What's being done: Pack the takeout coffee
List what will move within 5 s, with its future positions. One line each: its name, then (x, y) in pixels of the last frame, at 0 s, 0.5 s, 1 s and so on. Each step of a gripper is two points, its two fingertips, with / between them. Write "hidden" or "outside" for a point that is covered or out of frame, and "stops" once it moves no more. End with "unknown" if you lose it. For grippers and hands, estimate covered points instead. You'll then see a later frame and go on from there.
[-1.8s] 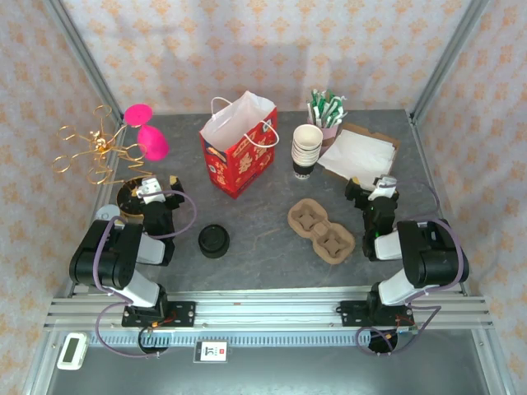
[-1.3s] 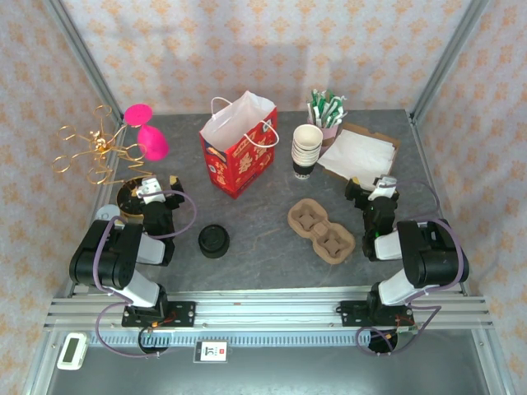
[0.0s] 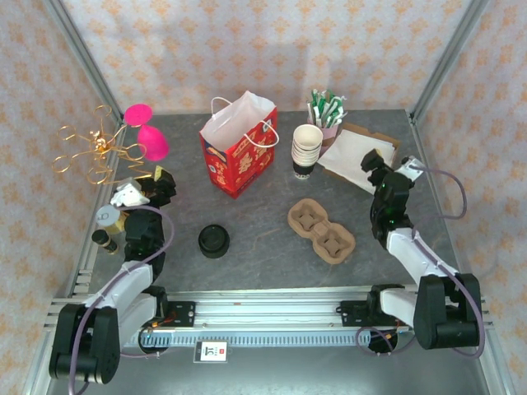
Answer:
black paper coffee cup: (306, 144) (306, 144) (306, 144) (306, 144) (306, 144) (305, 142) (308, 131) (315, 126) (305, 150) (292, 171) (287, 177)
robot's left gripper: (130, 180)/(157, 167) (157, 174)/(178, 161) (202, 172)/(227, 167) (214, 168)/(242, 165) (214, 167)/(242, 165) (214, 164)/(242, 163) (214, 162)/(243, 161) (214, 163)/(243, 162) (206, 168)/(235, 166) (204, 179)/(232, 175) (201, 180)/(229, 175)
robot's right gripper: (377, 153)/(400, 170) (362, 147)/(383, 166) (325, 135)/(345, 145) (319, 137)/(330, 142) (318, 135)/(323, 137) (320, 135)/(321, 136) (323, 129)/(323, 129) (338, 117)/(338, 117) (321, 147)/(321, 147) (305, 162)/(305, 162) (301, 168)/(301, 168)

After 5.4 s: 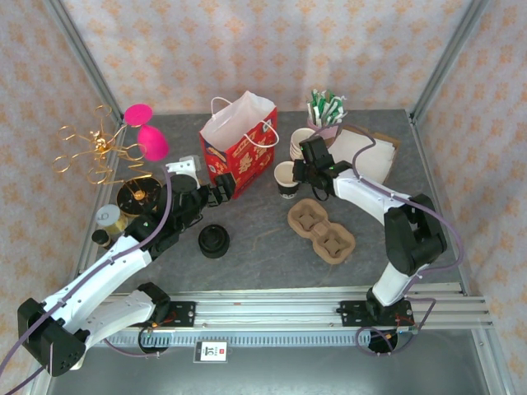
robot's left gripper: (200, 181)/(228, 175) (198, 184)/(226, 178) (176, 197)/(204, 186) (154, 214)/(181, 197) (139, 222)/(165, 202) (134, 224)/(159, 203) (134, 224)/(159, 203) (134, 224)/(159, 203) (128, 226)/(153, 204) stops
robot's right gripper: (299, 170)/(302, 170) (297, 168)/(310, 170) (253, 200)/(273, 190) (219, 244)/(236, 221) (205, 243)/(224, 218) (203, 245)/(224, 222) (203, 245)/(220, 226) (199, 242)/(221, 219) (199, 238)/(224, 222) (202, 240)/(226, 226) (204, 238)/(225, 226)

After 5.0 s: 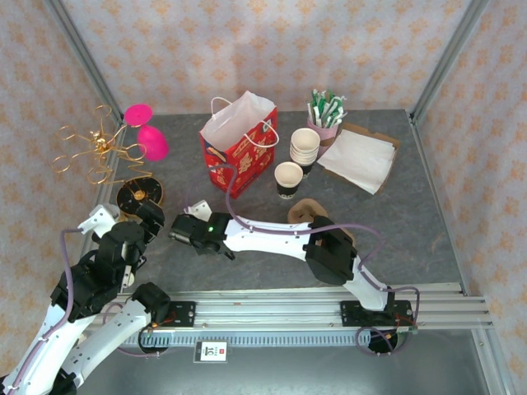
black plastic lid: hidden hidden (213, 234) (222, 223) (251, 202) (280, 179) (288, 171) stops
robot's left gripper: (126, 227)/(150, 205) (126, 227)/(150, 205) (126, 227)/(150, 205) (128, 226)/(152, 204) (148, 212)/(174, 195) (169, 201)/(197, 190) (177, 197)/(205, 188) stops
robot's right gripper: (204, 238)/(225, 226) (205, 237)/(224, 226) (202, 234)/(221, 224) (207, 225)/(228, 216) (242, 198)/(263, 194) (277, 172)/(297, 172) (277, 162)/(297, 163) (280, 167)/(300, 167) stops

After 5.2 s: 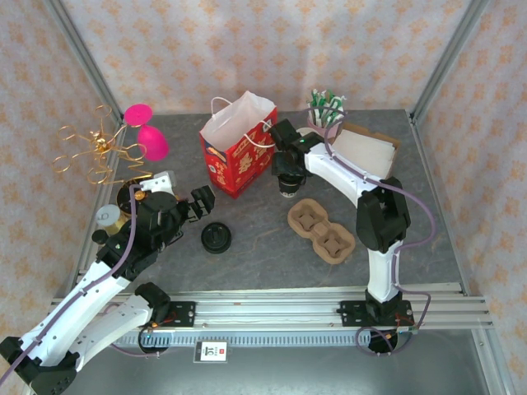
black paper coffee cup: (290, 179) (299, 182) (304, 184) stops
black plastic lid: (291, 171) (299, 174) (305, 176) stops
stack of black lids: (216, 238) (216, 238) (216, 238) (216, 238) (216, 238) (216, 238) (216, 238) (212, 237) (188, 234) (179, 234) (178, 235)
robot's left gripper: (178, 197)/(206, 188) (180, 197)/(208, 190) (181, 197)/(210, 190) (183, 194)/(212, 188) (190, 195)/(218, 190) (199, 198)/(225, 194) (226, 209)/(250, 211) (241, 236)/(266, 238) (219, 234)/(246, 230) (211, 232)/(237, 225) (255, 233)/(275, 231)
robot's right gripper: (281, 169)/(301, 170) (291, 173)/(313, 174) (295, 174)/(317, 175) (291, 173)/(318, 175) (292, 173)/(318, 175) (291, 173)/(321, 175) (296, 167)/(327, 170) (301, 176)/(332, 180) (305, 187)/(336, 191) (316, 207)/(345, 214) (322, 217)/(350, 227)

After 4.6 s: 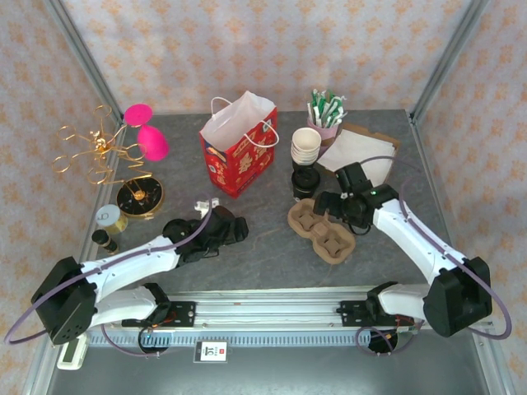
brown pulp cup carrier: (321, 231) (321, 231) (321, 231) (331, 231) stops
robot's left gripper: (216, 231)/(241, 225) (266, 233)/(284, 231) (292, 227)/(303, 226) (308, 221)/(317, 220) (306, 214)/(316, 214) (292, 217)/(302, 218) (289, 220)/(299, 220) (289, 220)/(299, 220) (289, 221)/(300, 221) (293, 223)/(302, 223) (307, 227)/(314, 226)
robot's right gripper: (320, 209)/(349, 217) (322, 218)/(350, 228) (324, 223)/(349, 232) (331, 232)/(353, 242) (337, 220)/(358, 228) (332, 222)/(348, 224) (329, 225)/(343, 226) (329, 226)/(341, 226) (329, 227)/(339, 227) (331, 223)/(339, 224) (332, 222)/(340, 223)

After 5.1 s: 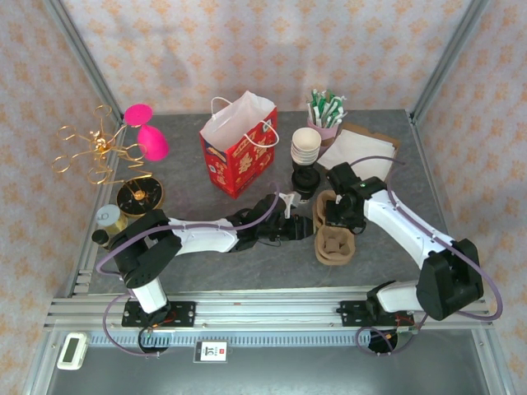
robot's left gripper: (309, 228)/(315, 227) (315, 233)/(321, 232) (316, 234)/(321, 232) (316, 234)/(321, 232) (310, 234)/(317, 231) (307, 234)/(312, 231) (310, 237)/(314, 234) (307, 241)/(312, 238) stops

